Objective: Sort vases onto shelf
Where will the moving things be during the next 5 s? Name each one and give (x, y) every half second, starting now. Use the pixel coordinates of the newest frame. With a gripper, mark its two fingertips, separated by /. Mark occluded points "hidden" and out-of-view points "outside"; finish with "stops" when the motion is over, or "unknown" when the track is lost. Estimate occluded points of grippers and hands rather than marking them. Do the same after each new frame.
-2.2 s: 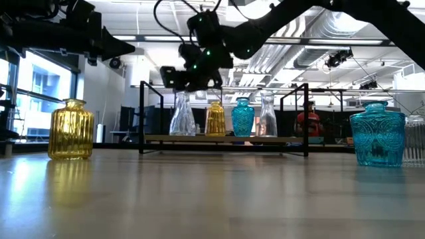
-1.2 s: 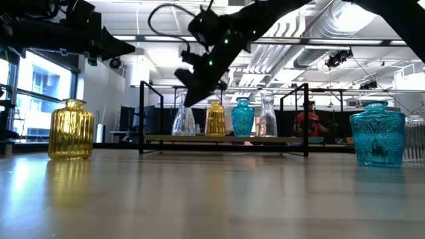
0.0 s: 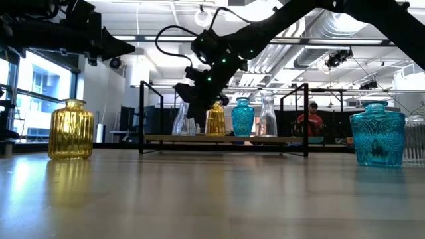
robot's right gripper: (186, 117)/(187, 117) (182, 102)/(182, 102) (172, 113)/(172, 113) (191, 71)/(191, 71) (197, 54)/(202, 60) (171, 52)/(181, 68) outside outside outside outside outside

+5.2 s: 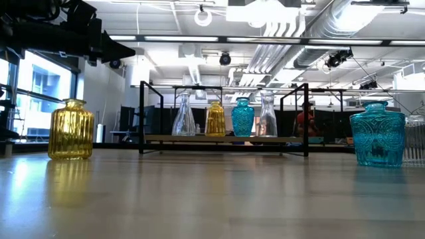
yellow diamond-patterned vase: hidden (254, 86) (228, 127) (231, 134) (228, 135) (226, 135) (226, 135) (226, 135) (226, 135) (226, 135) (219, 132)
robot's right gripper: outside (248, 69)/(249, 71) (236, 114)/(236, 114) (234, 118)/(236, 119) (221, 86)/(226, 87) (223, 94)/(232, 90) (227, 109)/(234, 103) (225, 112)/(230, 112) (226, 111)/(239, 112) (214, 119)/(232, 120) (211, 118)/(222, 118)

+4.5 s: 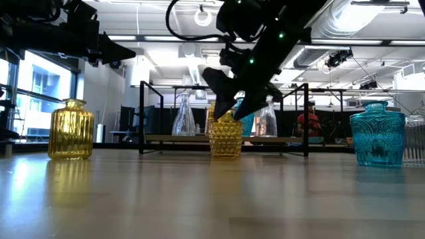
yellow diamond-patterned vase: (226, 135) (219, 132) (216, 133) (214, 134) (211, 135) (209, 135) (201, 122) (202, 108) (208, 108) (210, 113) (213, 119)
robot's right gripper: (214, 119)/(232, 120) (211, 118)/(222, 118) (210, 116)/(219, 117) (205, 113)/(223, 115) (198, 117)/(216, 119) (196, 119)/(208, 120) (192, 113)/(204, 114) (190, 83)/(201, 86) (200, 92)/(210, 93) (206, 99)/(215, 100) (205, 105)/(216, 106)

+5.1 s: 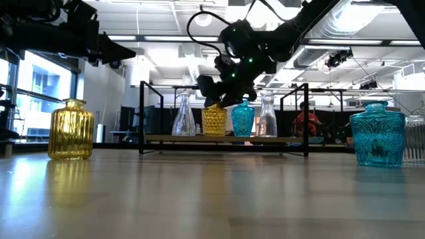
robot's right gripper: (205, 105)/(216, 106) (203, 90)/(216, 91) (215, 77)/(224, 78) (212, 113)/(213, 113) (215, 123)/(215, 123) (217, 123)/(217, 123) (216, 121)/(216, 121) (216, 120)/(216, 120) (220, 96)/(220, 96) (296, 66)/(296, 66) (298, 61)/(304, 69)

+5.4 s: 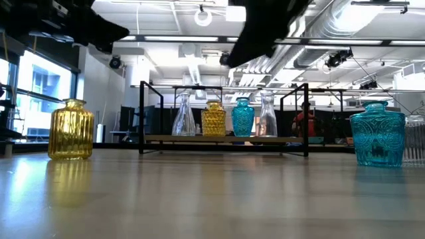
robot's left gripper: (129, 33)/(129, 33) (125, 38)/(125, 38) (113, 37)/(112, 36) (86, 44)/(81, 39) (22, 14)/(20, 12) outside outside outside outside outside (135, 77)/(135, 76)
robot's right gripper: (228, 65)/(228, 66) (149, 85)/(149, 85) (144, 74)/(144, 74) (133, 73)/(133, 73) (155, 81)/(155, 81) (178, 74)/(178, 74) (190, 51)/(190, 51) (190, 52)/(190, 52) (190, 55)/(190, 55) (190, 55)/(190, 55) (220, 43)/(220, 43)

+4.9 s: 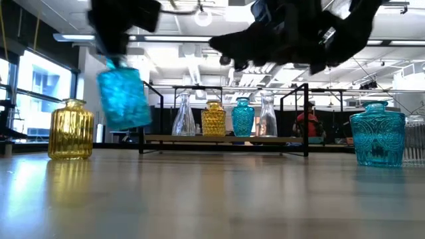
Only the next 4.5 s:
blue cylindrical patterned vase: (124, 94) (161, 111) (199, 127) (202, 133) (202, 133) (202, 133) (202, 133) (208, 118) (216, 99) (238, 104)
robot's left gripper: (118, 70)/(118, 69) (188, 93)/(188, 92) (196, 109)/(197, 108) (203, 107)/(203, 105) (228, 69)/(228, 67) (198, 30)/(198, 29) (165, 29)/(165, 29) (158, 45)/(158, 45) stops
robot's right gripper: (211, 42)/(211, 42) (243, 47)/(243, 47) (253, 48)/(253, 48) (255, 54)/(255, 54) (247, 58)/(247, 58) (213, 60)/(219, 71) (192, 97)/(208, 104) (192, 110)/(199, 113) (208, 79)/(214, 81) (231, 90)/(236, 91)

